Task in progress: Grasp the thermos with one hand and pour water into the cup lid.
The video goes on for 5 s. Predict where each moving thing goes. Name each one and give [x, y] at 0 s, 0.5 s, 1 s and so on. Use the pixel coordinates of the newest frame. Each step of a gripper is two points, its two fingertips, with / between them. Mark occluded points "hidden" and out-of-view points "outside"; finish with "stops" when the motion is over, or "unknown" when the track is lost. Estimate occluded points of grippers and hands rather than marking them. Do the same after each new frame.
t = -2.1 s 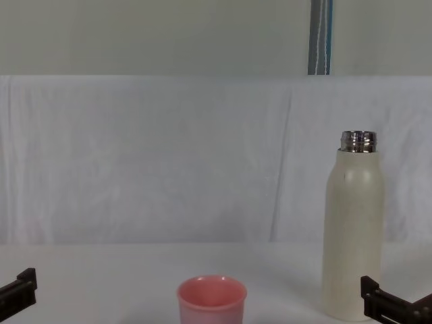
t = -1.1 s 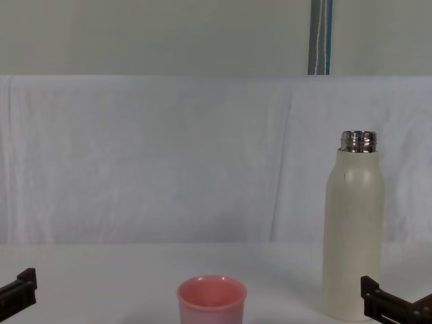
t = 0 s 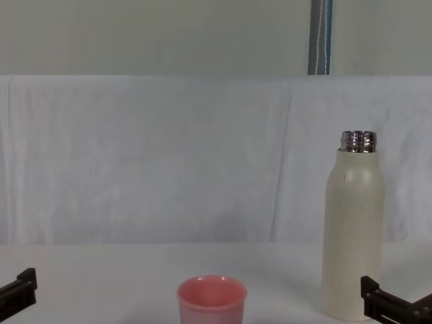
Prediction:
robot's right gripper: [363, 277]/outside [363, 277]/outside [363, 277]/outside [363, 277]/outside [357, 265]/[423, 254] [359, 243]/[419, 235] [357, 236]/[414, 232] [348, 231]/[402, 230] [333, 229]/[385, 228] stops

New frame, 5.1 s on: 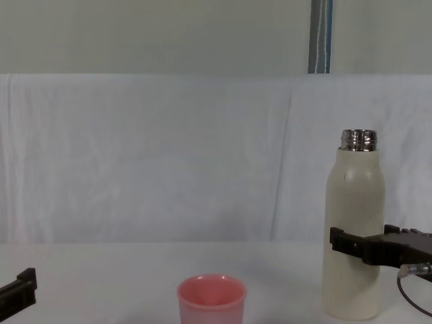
cream thermos bottle: [353, 231] [354, 230] [353, 229] [352, 228] [353, 228] [355, 217] [360, 190] [365, 163] [365, 164] [367, 186] [359, 214]
robot's right gripper: [331, 229]/[382, 229] [327, 225]/[377, 226] [322, 222]/[371, 222] [322, 221]/[371, 222] [323, 222]/[370, 222] [323, 222]/[370, 222] [330, 199]/[377, 195] [334, 171]/[381, 152] [332, 175]/[378, 141] [337, 202]/[381, 163] [331, 237]/[369, 186]

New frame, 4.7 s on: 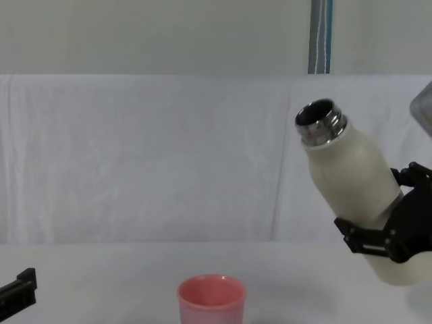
cream thermos bottle: [369, 198] [353, 225] [337, 231] [325, 233] [318, 232] [314, 232] [314, 234] [314, 235] [313, 233] stops
robot's right gripper: [336, 218]/[380, 174] [327, 245]/[362, 191] [316, 256]/[343, 197] [310, 260]/[332, 199] [304, 260]/[322, 199] [303, 259]/[318, 198] [303, 260]/[316, 200] [305, 260]/[315, 200] [304, 257]/[313, 197] [302, 255]/[311, 195] [302, 256]/[310, 196]

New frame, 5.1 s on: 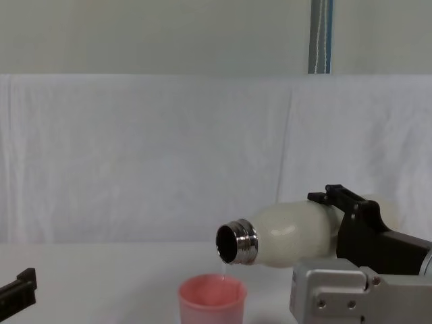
cream thermos bottle: [309, 233] [308, 232] [308, 232] [308, 232] [308, 232] [307, 229] [307, 222] [309, 219] [309, 222] [309, 225] [309, 227]
robot's right gripper: [301, 256]/[310, 196] [300, 256]/[308, 196] [300, 255]/[308, 196] [301, 256]/[309, 196] [301, 256]/[309, 196] [300, 253]/[307, 193] [300, 247]/[308, 187] [302, 242]/[309, 182] [302, 245]/[309, 186] [302, 249]/[309, 190] [303, 250]/[309, 190]

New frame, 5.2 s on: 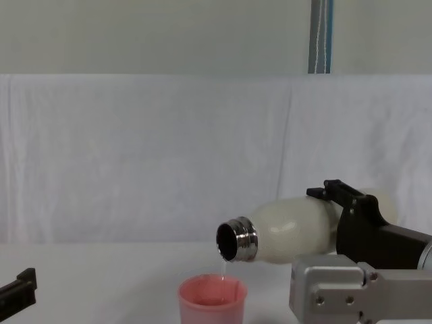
cream thermos bottle: [308, 227] [307, 231] [307, 224] [318, 197] [339, 169] [370, 164] [380, 177] [381, 191] [373, 197] [363, 201] [355, 207]
robot's right gripper: [302, 251]/[309, 192] [300, 254]/[307, 195] [298, 250]/[308, 190] [294, 219]/[319, 162] [310, 182]/[353, 144] [338, 172]/[386, 154] [348, 178]/[397, 169] [350, 189]/[399, 186] [341, 192]/[389, 192] [332, 196]/[378, 196] [324, 201]/[370, 199]

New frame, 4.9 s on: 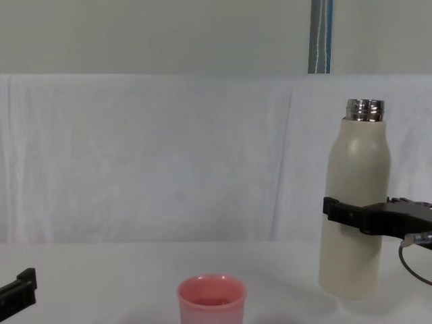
cream thermos bottle: [356, 205] [354, 215] [354, 218] [354, 218] [353, 221] [351, 225] [349, 225] [345, 223] [343, 227] stops
robot's right gripper: [325, 199]/[371, 198] [324, 211]/[370, 208] [323, 215]/[369, 209] [325, 214]/[371, 209] [323, 216]/[369, 214] [322, 219]/[367, 217] [319, 219]/[365, 216] [316, 217]/[360, 214] [313, 222]/[358, 219] stops

